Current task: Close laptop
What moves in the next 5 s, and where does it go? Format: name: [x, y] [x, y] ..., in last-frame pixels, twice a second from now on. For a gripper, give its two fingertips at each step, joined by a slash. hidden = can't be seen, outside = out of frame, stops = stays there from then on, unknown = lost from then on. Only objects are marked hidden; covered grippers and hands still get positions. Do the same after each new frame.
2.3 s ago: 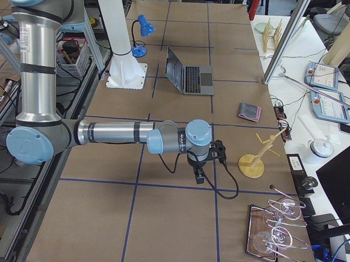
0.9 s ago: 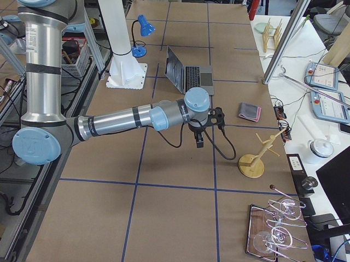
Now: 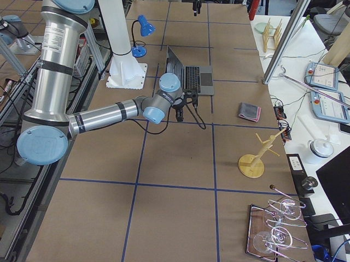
robot's left gripper: [199, 15]/[196, 17] [191, 27]/[187, 27] [181, 37]/[177, 37] [174, 43]/[170, 43] [169, 51]/[169, 51] [169, 51]/[169, 51] [165, 52]/[165, 52] [164, 50]/[164, 50] [167, 50]/[167, 50] [168, 49]/[168, 49] [171, 48]/[171, 48]
robot's right gripper: [182, 104]/[182, 119] [170, 103]/[171, 114] [160, 98]/[162, 107] [158, 90]/[159, 93] [158, 86]/[158, 86] [160, 81]/[160, 81] [161, 80]/[161, 80] [163, 80]/[163, 80] [164, 80]/[164, 80] [167, 79]/[167, 79] [172, 77]/[172, 77]

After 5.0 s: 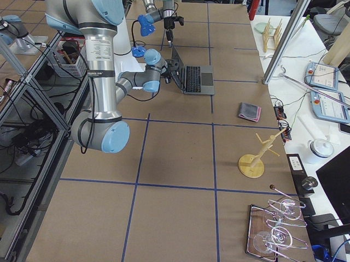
grey laptop: [192, 75] [193, 74] [194, 74] [196, 74] [197, 74] [198, 74] [199, 75] [199, 76] [199, 78] stops
robot's left gripper: [171, 48]/[171, 48] [174, 47]/[173, 47] [175, 46]/[175, 46] [179, 46]/[179, 46] [184, 45]/[184, 45] [188, 46]/[188, 46] [194, 49]/[194, 49] [203, 56]/[203, 56] [209, 65]/[209, 65] [213, 61]/[213, 62] [211, 50]/[212, 54]
robot's right gripper: [172, 77]/[172, 77] [173, 74]/[173, 74] [174, 72]/[174, 72] [177, 69]/[177, 69] [184, 66]/[184, 66] [192, 68]/[192, 68] [199, 72]/[199, 72] [208, 78]/[208, 78] [211, 84]/[211, 84] [213, 82]/[213, 82] [216, 88]/[215, 94]

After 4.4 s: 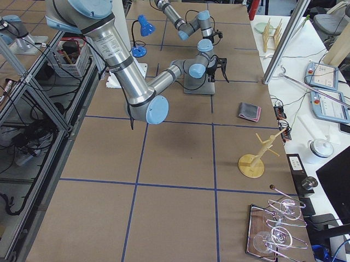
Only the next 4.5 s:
robot's left gripper: [213, 62]/[213, 63] [212, 52]/[213, 56] [212, 30]/[210, 37] [212, 4]/[210, 9] outside/[198, 4] outside/[195, 2] outside/[197, 0] stops
robot's right gripper: [213, 82]/[213, 82] [215, 87]/[215, 92] [216, 98]/[217, 109] [213, 130]/[219, 144] [201, 149]/[205, 166] stops

